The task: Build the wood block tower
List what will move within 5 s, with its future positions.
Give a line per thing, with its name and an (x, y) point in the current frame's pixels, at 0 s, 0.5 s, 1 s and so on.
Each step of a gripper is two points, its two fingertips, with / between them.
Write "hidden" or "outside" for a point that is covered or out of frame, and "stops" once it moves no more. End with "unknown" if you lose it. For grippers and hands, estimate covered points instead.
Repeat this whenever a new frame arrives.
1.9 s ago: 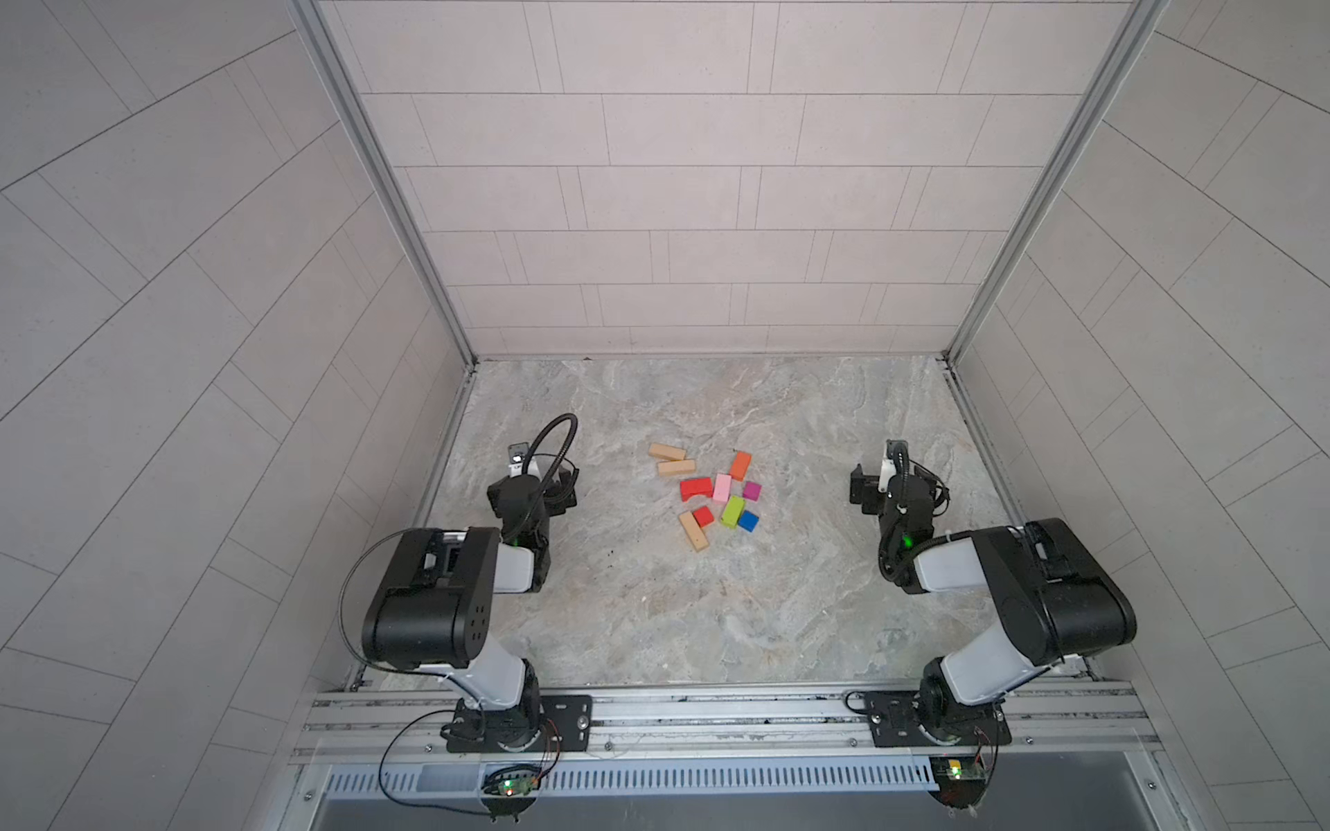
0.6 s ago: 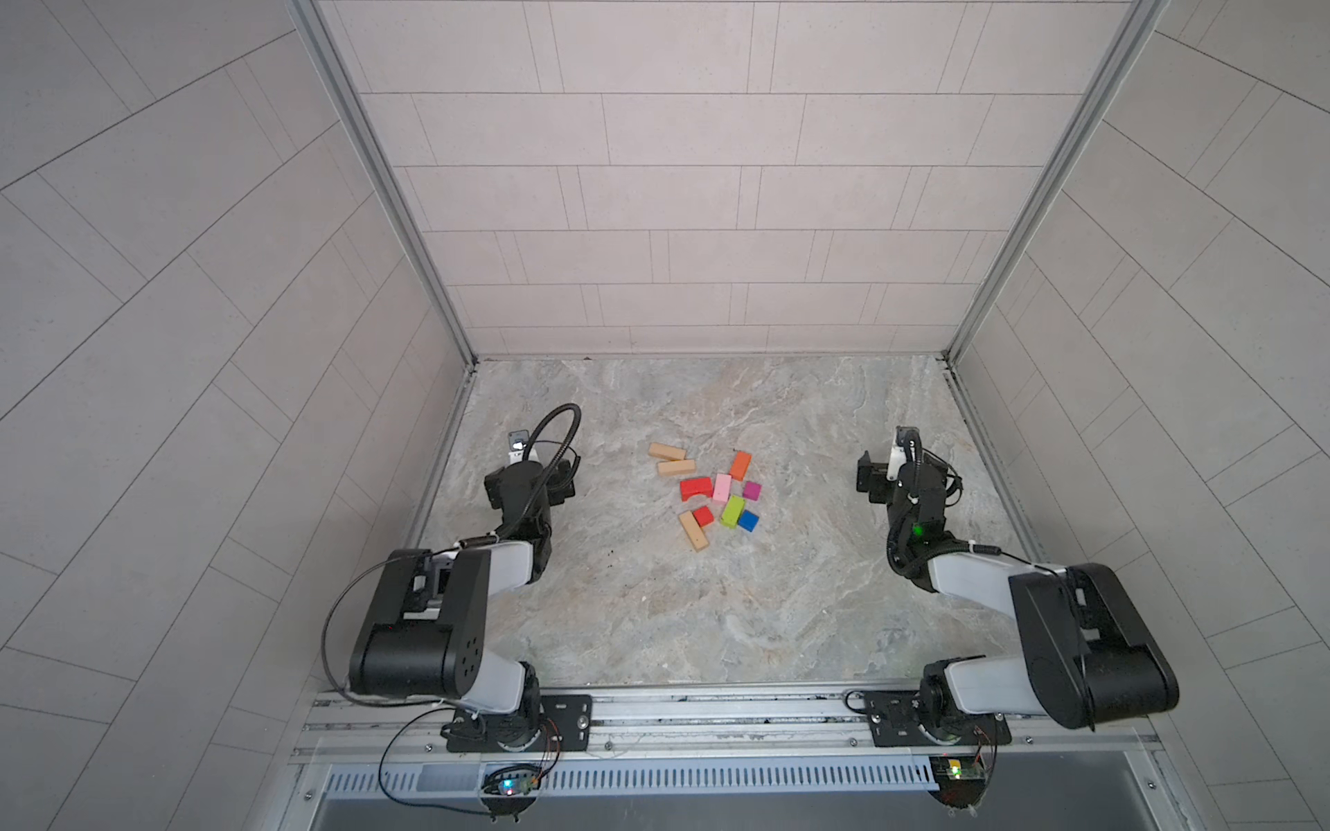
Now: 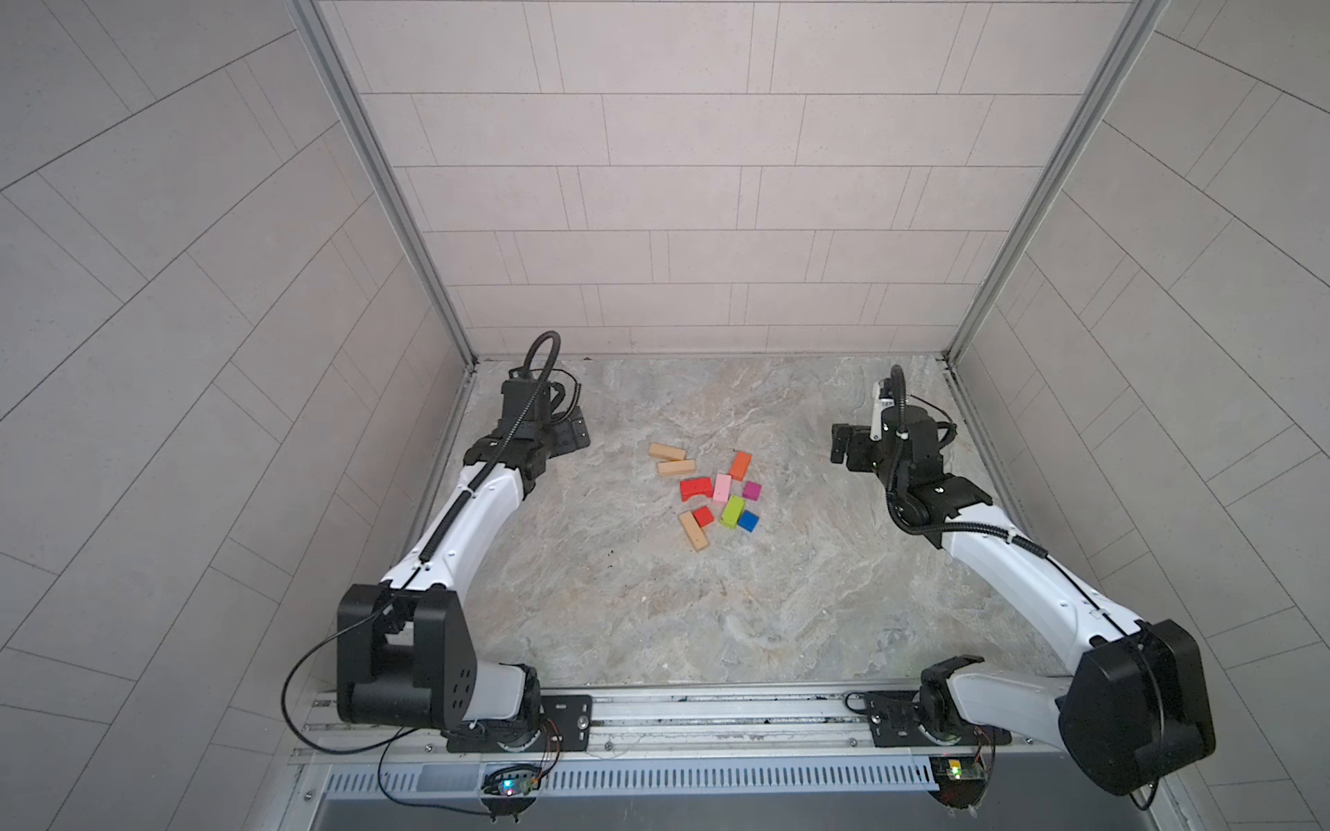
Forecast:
left gripper: (528, 445)/(580, 432) (576, 461)/(625, 453) (633, 487)/(676, 500) (670, 506)/(698, 536) (682, 511)/(703, 548) (684, 511)/(704, 548) (686, 513)/(702, 546) (686, 513)/(702, 545) (678, 513)/(702, 540) (632, 526)/(667, 537) (616, 533)/(656, 535)
right gripper: (838, 430)/(883, 436) (773, 455)/(811, 455) (765, 489)/(797, 486) (774, 510)/(804, 506) (777, 522)/(806, 518) stops

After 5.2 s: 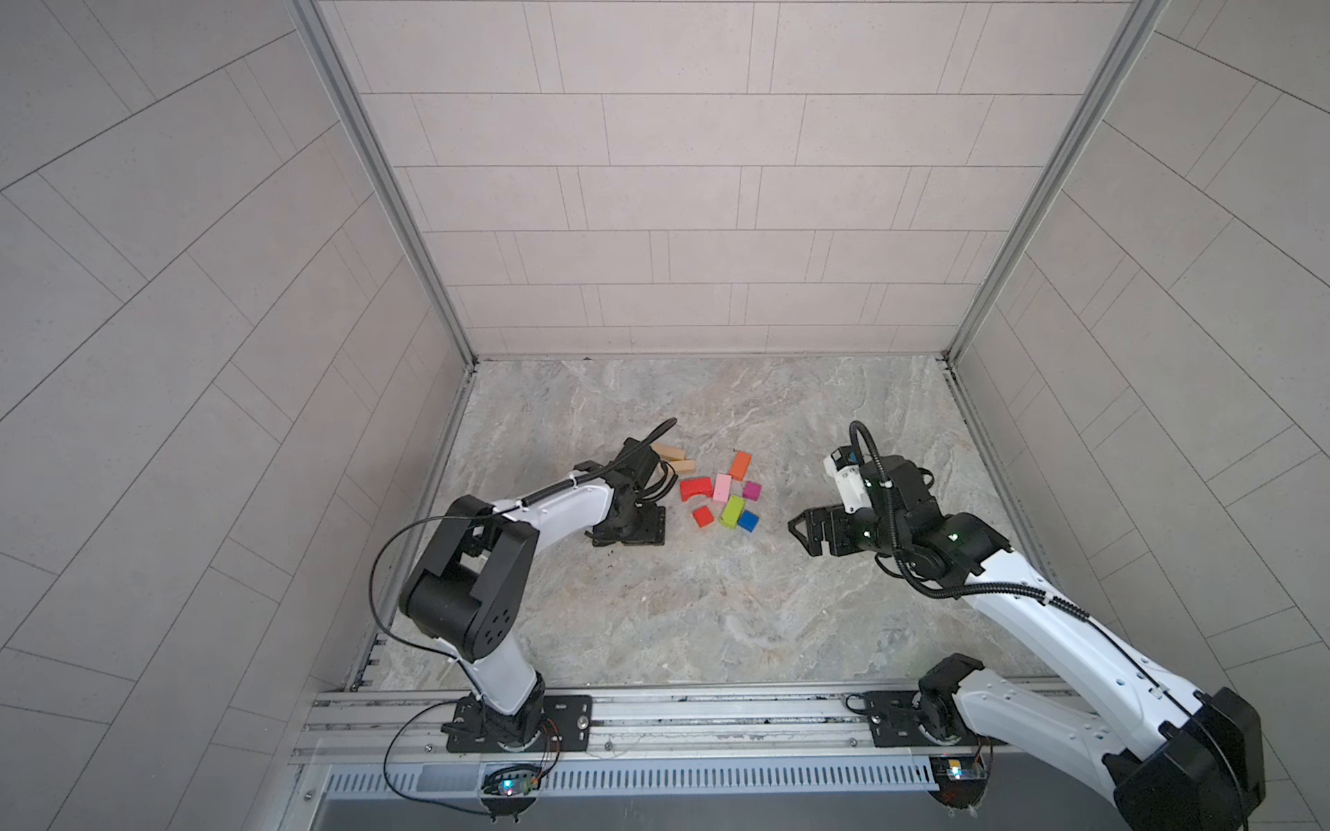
left gripper: (617, 534)/(659, 534) (615, 537)/(662, 534) (613, 540)/(666, 534) (623, 511)/(677, 508) (642, 466)/(693, 469) (649, 460)/(699, 461) stops

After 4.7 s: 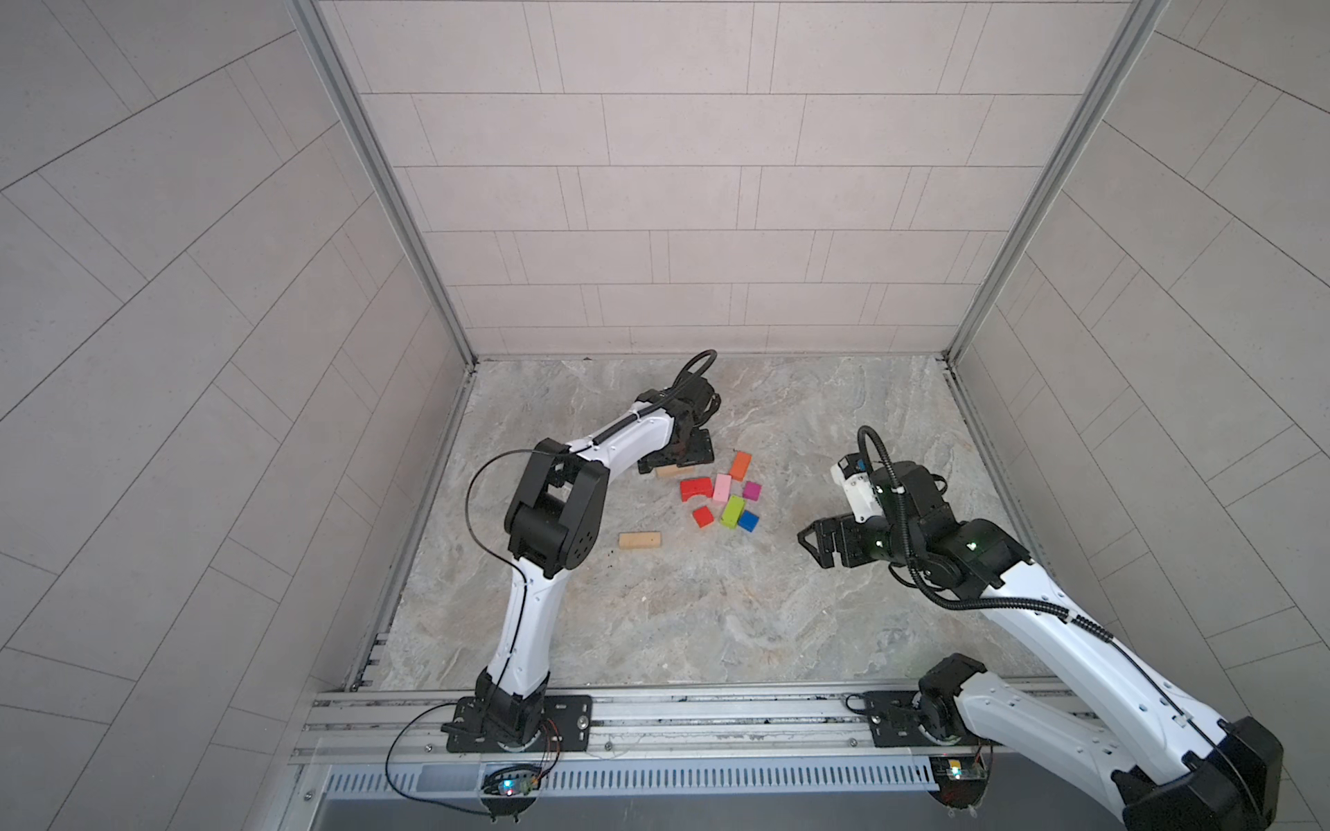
left gripper: (651, 465)/(702, 457) (652, 470)/(699, 462) (656, 472)/(695, 465) (635, 486)/(674, 483) (617, 513)/(659, 511) (617, 524)/(658, 522) (620, 527)/(661, 525) (621, 528)/(663, 526) (615, 526)/(665, 524) (615, 530)/(668, 528) (614, 539)/(668, 534)

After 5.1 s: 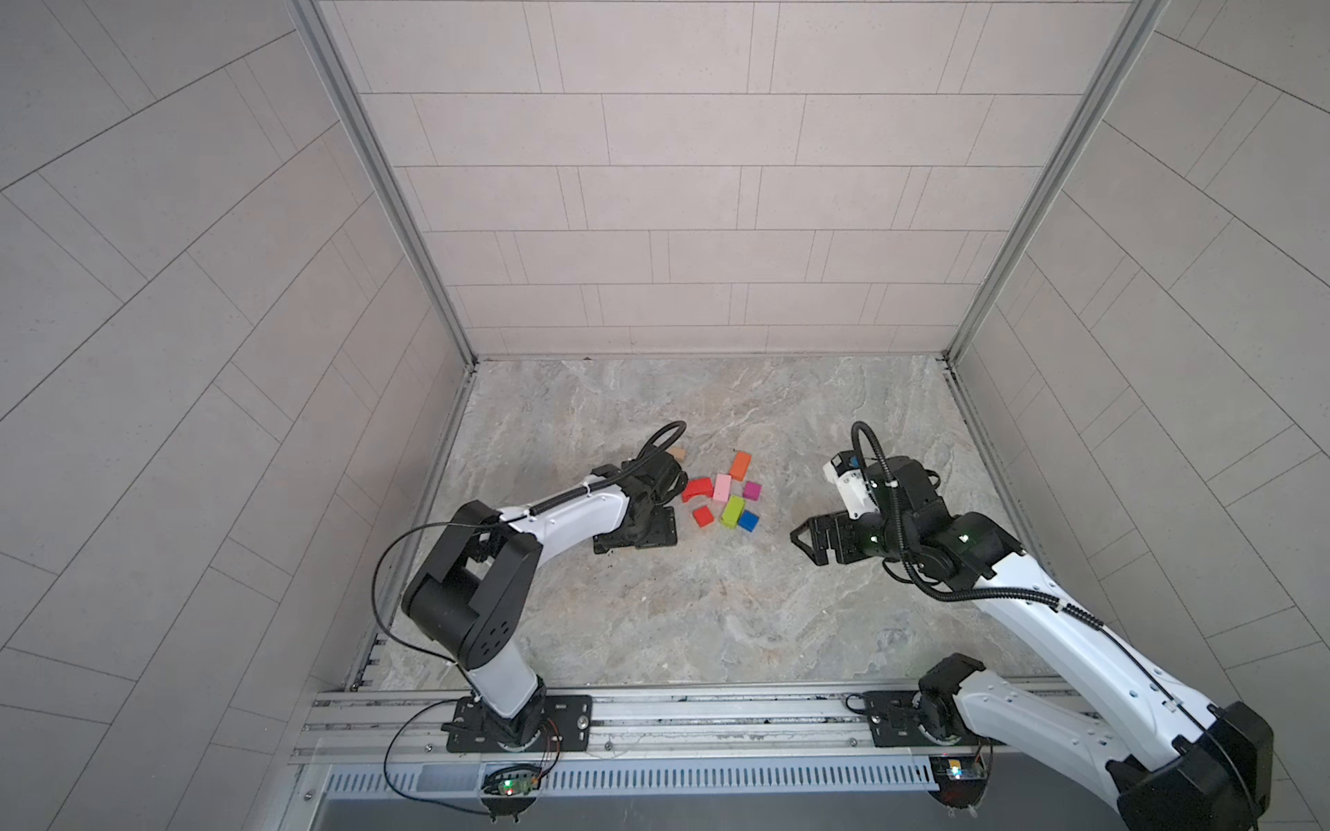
left gripper: (613, 542)/(667, 536) (615, 546)/(665, 540) (617, 544)/(663, 540) (619, 542)/(663, 538) (619, 540)/(663, 536) (619, 540)/(667, 534) (612, 542)/(665, 540) (613, 529)/(669, 530) (632, 489)/(685, 497) (641, 459)/(690, 469) (644, 446)/(691, 456)

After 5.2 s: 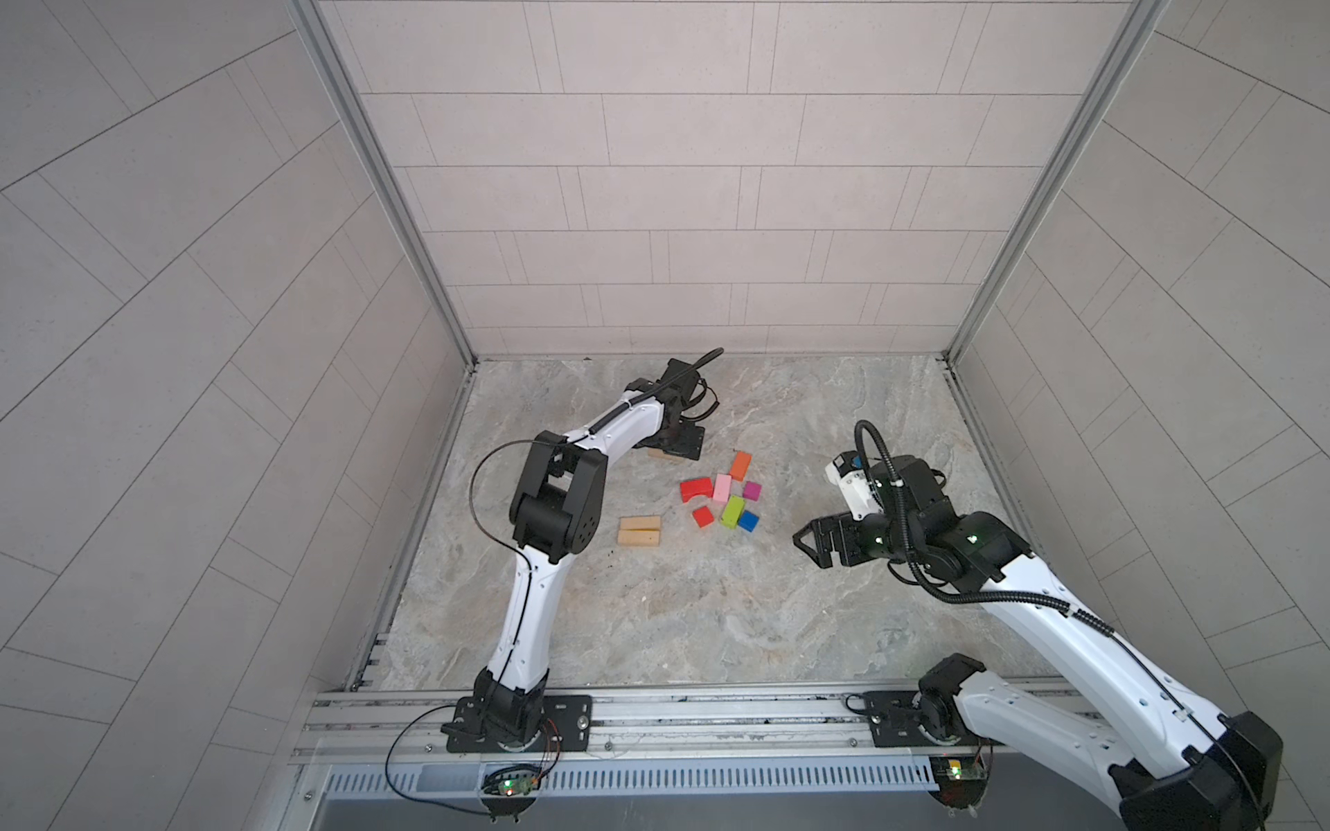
left gripper: (646, 445)/(692, 455) (647, 447)/(687, 456) (648, 446)/(685, 454) (645, 446)/(682, 454) (640, 451)/(678, 457) (623, 483)/(664, 483) (605, 532)/(649, 530) (605, 565)/(651, 563) (608, 564)/(653, 560) (613, 558)/(657, 554) (616, 556)/(659, 552)

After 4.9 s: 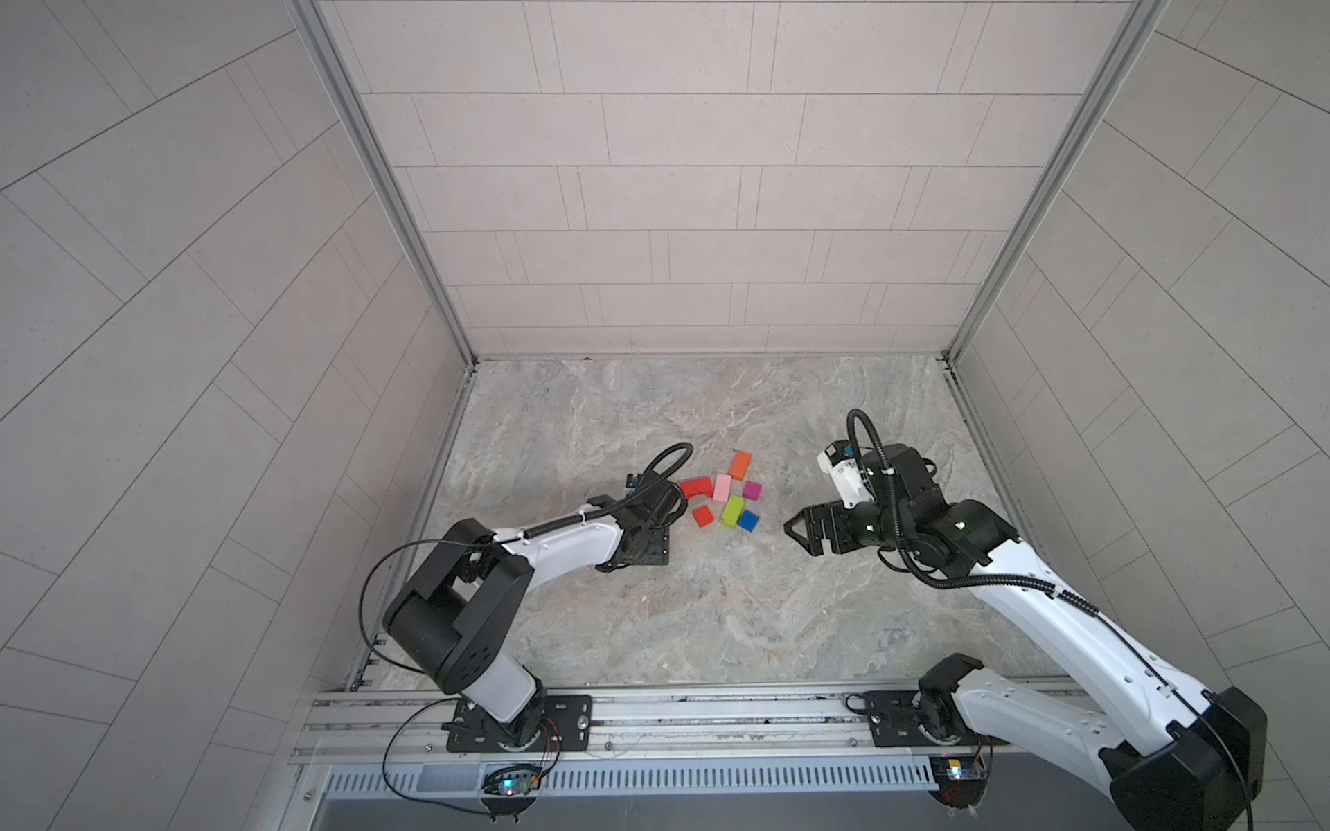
left gripper: (615, 557)/(659, 553) (617, 553)/(661, 548) (617, 553)/(664, 549) (615, 555)/(667, 551) (616, 557)/(667, 553) (617, 557)/(665, 553) (618, 554)/(665, 550) (618, 553)/(667, 548) (617, 553)/(669, 548) (618, 547)/(672, 544) (630, 526)/(686, 526)

